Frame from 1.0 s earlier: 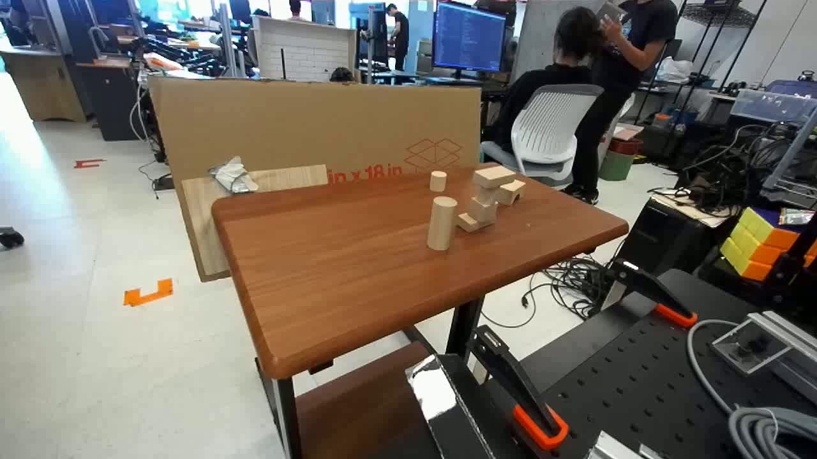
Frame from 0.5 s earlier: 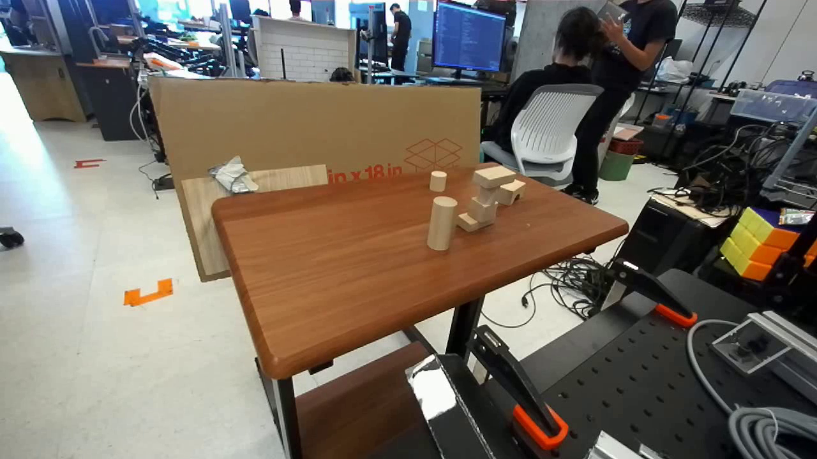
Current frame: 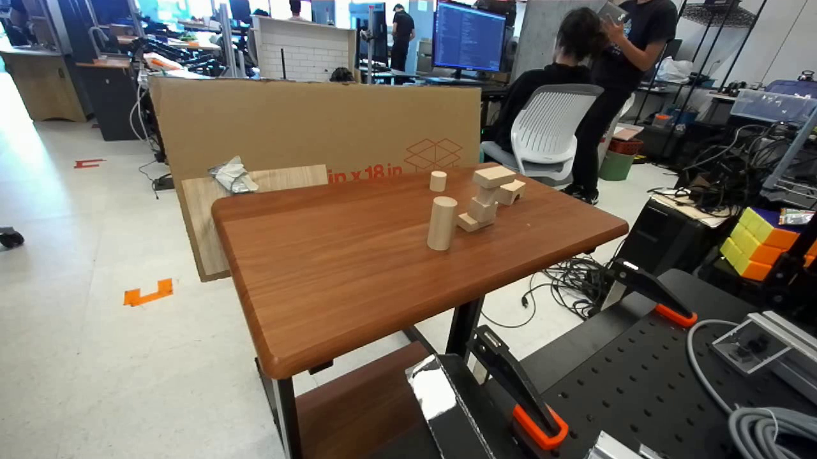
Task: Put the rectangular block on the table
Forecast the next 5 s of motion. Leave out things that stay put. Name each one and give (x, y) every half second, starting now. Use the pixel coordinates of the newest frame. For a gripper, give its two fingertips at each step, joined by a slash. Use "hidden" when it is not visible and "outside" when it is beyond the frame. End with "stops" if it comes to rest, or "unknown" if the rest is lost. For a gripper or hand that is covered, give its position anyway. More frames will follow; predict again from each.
gripper: outside outside outside (534, 50)/(490, 50) (516, 90)/(474, 93) (506, 120)/(465, 126) (509, 140)/(469, 147) (519, 154)/(480, 162) (515, 167)/(477, 176) (522, 167)/(483, 176) (521, 164)/(482, 172)

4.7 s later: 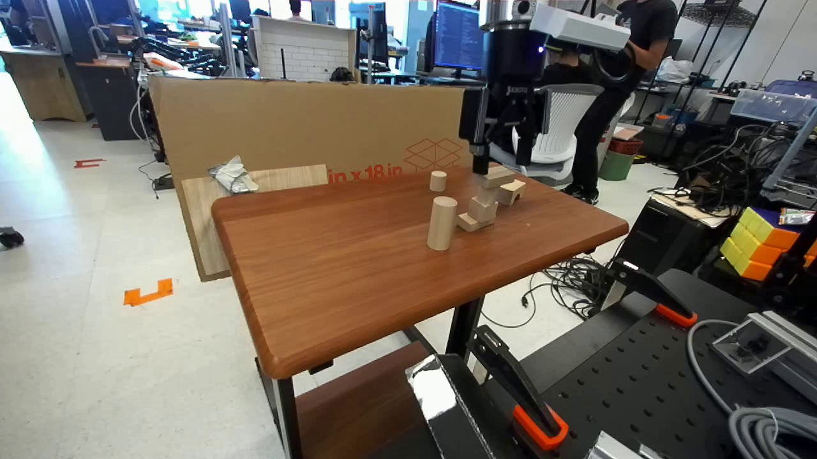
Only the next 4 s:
rectangular wooden block: (494, 176) (493, 176) (492, 177) (491, 177) (488, 161) (463, 132) (416, 138) (399, 164) (383, 190)
gripper: (523, 166)/(484, 175) (521, 163)/(481, 172) (513, 171)/(474, 181) (502, 184)/(476, 192) (498, 173)/(472, 180) (478, 130)/(451, 135) (418, 150)/(391, 157) (396, 186)/(369, 194) (394, 188)/(362, 198)

